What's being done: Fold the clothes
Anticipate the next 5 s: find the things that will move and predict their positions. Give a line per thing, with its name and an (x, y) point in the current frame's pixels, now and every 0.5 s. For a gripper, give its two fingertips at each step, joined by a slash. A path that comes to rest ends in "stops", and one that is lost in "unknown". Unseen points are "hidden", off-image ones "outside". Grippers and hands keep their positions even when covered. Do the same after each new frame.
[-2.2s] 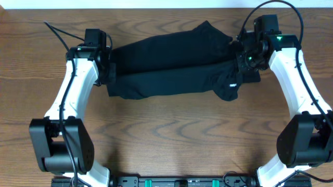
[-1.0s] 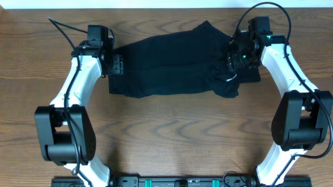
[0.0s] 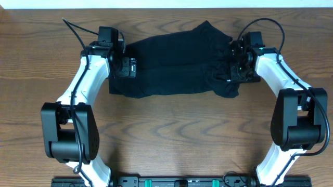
black t-shirt: (185, 64) (185, 64) (185, 64) (185, 64) (185, 64) (185, 64) (185, 64) (184, 65) (187, 66) (192, 66) (194, 66)
robot's left gripper: (109, 69)/(132, 71) (109, 69)/(132, 70) (109, 69)/(132, 70) (109, 62)/(132, 65) (108, 40)/(129, 43) (108, 41)/(128, 47) (113, 49)/(128, 54) (120, 55)/(121, 55) (125, 63)/(125, 63) (140, 90)/(146, 92) (134, 71)/(142, 73)
robot's right gripper: (233, 77)/(238, 76) (241, 66)/(241, 66) (251, 62)/(251, 62) (244, 56)/(260, 55) (225, 42)/(241, 36) (223, 44)/(238, 38) stops

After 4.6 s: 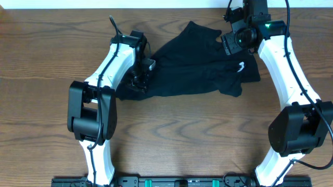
black t-shirt: (193, 66) (194, 66) (195, 66) (195, 66) (195, 66) (195, 66) (194, 66) (192, 66) (181, 63) (178, 62) (178, 62)
robot's left gripper: (139, 90)/(145, 91) (132, 67)/(140, 69) (129, 69)/(140, 70) (135, 72)/(145, 74) (134, 70)/(142, 71) (129, 67)/(137, 68) (131, 72)/(137, 73) (133, 68)/(133, 69) (118, 39)/(119, 39) stops
robot's right gripper: (223, 44)/(239, 38) (223, 44)/(239, 38) (223, 44)/(239, 38) (222, 44)/(239, 38) (222, 44)/(239, 37) (222, 44)/(239, 37) (222, 45)/(239, 39) (222, 45)/(239, 38) (221, 40)/(237, 33) (212, 43)/(226, 36) (201, 54)/(213, 48)

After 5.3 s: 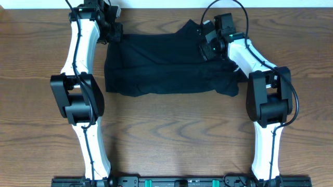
black t-shirt: (178, 62) (178, 62) (177, 61) (176, 59) (174, 58) (174, 62) (177, 70) (180, 70) stops
robot's left gripper: (118, 37)/(118, 37) (118, 37)/(118, 37) (118, 37)/(118, 37) (117, 36)/(118, 36) (112, 32)/(112, 32) (112, 35)/(113, 35) (110, 56)/(110, 56) (108, 68)/(115, 69) (105, 69)/(115, 69) (97, 61)/(108, 59) (109, 58)/(115, 58)
robot's right gripper: (200, 50)/(211, 43) (203, 36)/(216, 32) (208, 35)/(221, 34) (212, 29)/(213, 29) (221, 20)/(221, 20) (225, 33)/(225, 33) (231, 51)/(231, 51) (229, 62)/(234, 61) (235, 62)/(241, 62) (236, 60)/(244, 59) (235, 59)/(244, 58)

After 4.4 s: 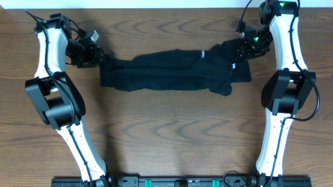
black t-shirt: (180, 70) (180, 70) (180, 70) (180, 70) (180, 70) (182, 70) (174, 70) (171, 70) (177, 69) (181, 69) (184, 70)
robot's left gripper: (97, 64)/(108, 63) (107, 56)/(116, 56) (98, 70)/(99, 70) (90, 69)/(102, 66) (100, 74)/(113, 71) (117, 74)/(118, 74) (105, 76)/(105, 75) (96, 71)/(96, 71) (131, 51)/(132, 51) (155, 52)/(155, 52) (145, 56)/(166, 63)
robot's right gripper: (236, 61)/(244, 59) (235, 59)/(244, 58) (235, 58)/(245, 56) (234, 58)/(245, 56) (234, 58)/(245, 56) (234, 58)/(245, 56) (227, 56)/(238, 53) (223, 56)/(234, 53) stops

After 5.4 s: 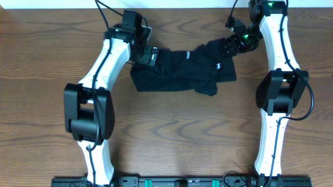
black t-shirt: (184, 70) (187, 70) (190, 70) (189, 70) (188, 71) (185, 73) (205, 69) (200, 65) (174, 65) (163, 69) (163, 69)
robot's left gripper: (135, 55)/(156, 60) (153, 66)/(171, 73) (150, 60)/(170, 67) (135, 56)/(157, 62) (113, 54)/(137, 58) (108, 54)/(132, 58) (96, 52)/(121, 54) (94, 50)/(119, 52) (94, 48)/(119, 50) (71, 43)/(97, 41) (71, 44)/(96, 41)
robot's right gripper: (222, 56)/(234, 53) (222, 53)/(234, 50) (217, 59)/(234, 56) (217, 60)/(234, 57) (214, 65)/(221, 65) (220, 65)/(220, 65) (245, 59)/(245, 59) (209, 45)/(209, 45) (160, 55)/(160, 55) (146, 86)/(152, 82) (166, 73)/(173, 69)

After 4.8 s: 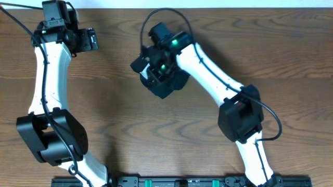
black t-shirt: (163, 69) (163, 69) (163, 69) (164, 72) (165, 76) (166, 77) (166, 77) (168, 75) (187, 60) (238, 42) (275, 51)
robot's left gripper: (68, 44)/(94, 41) (72, 44)/(97, 40) (72, 44)/(97, 41) (72, 44)/(97, 41) (72, 44)/(97, 40) (72, 44)/(97, 40) (72, 44)/(97, 41) (72, 44)/(97, 41) (74, 44)/(99, 40) (84, 38)/(109, 36) (95, 36)/(119, 36)
robot's right gripper: (152, 81)/(159, 77) (172, 72)/(179, 68) (176, 76)/(177, 75) (170, 93)/(170, 93) (163, 101)/(172, 94) (169, 57)/(181, 47) (172, 60)/(185, 51) (172, 55)/(172, 55) (208, 39)/(208, 39) (271, 46)/(271, 46) (311, 57)/(311, 57)

